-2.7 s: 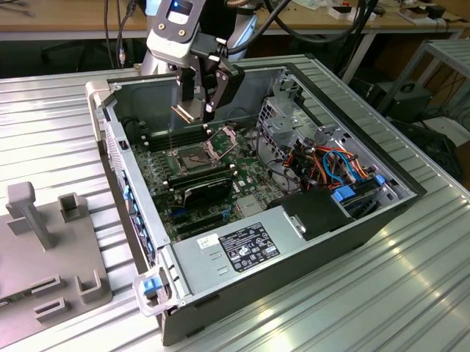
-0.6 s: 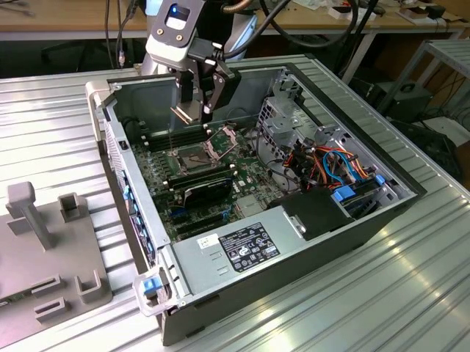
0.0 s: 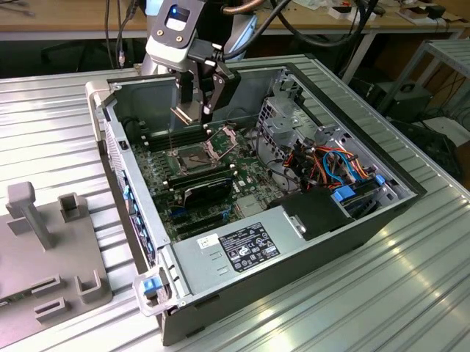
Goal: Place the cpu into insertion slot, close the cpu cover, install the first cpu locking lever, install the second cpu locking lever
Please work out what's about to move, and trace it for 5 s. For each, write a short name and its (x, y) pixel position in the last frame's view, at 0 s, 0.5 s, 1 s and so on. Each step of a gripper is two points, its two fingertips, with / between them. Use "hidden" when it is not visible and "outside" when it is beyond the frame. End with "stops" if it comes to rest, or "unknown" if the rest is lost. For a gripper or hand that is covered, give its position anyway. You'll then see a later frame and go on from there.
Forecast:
gripper: (205, 123)/(188, 107) (205, 125)/(188, 108) (205, 127)/(188, 110) (204, 128)/(188, 111) (204, 128)/(188, 111) (204, 128)/(188, 112) (204, 130)/(187, 113) (203, 132)/(188, 115) stops

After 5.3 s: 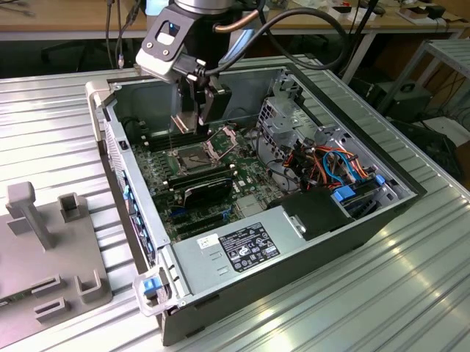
square silver CPU chip: (189, 121) (189, 123) (189, 126) (188, 129) (188, 131) (192, 132) (195, 133) (196, 133) (196, 134) (196, 134) (198, 138)
gripper: (202, 133)/(189, 116) (201, 136)/(189, 118) (201, 139)/(189, 121) (200, 141)/(188, 124) (200, 144)/(189, 126) (205, 144)/(195, 127) (207, 145)/(196, 127) (207, 145)/(196, 128) (206, 145)/(196, 128) (206, 145)/(196, 128) (208, 151)/(198, 134)

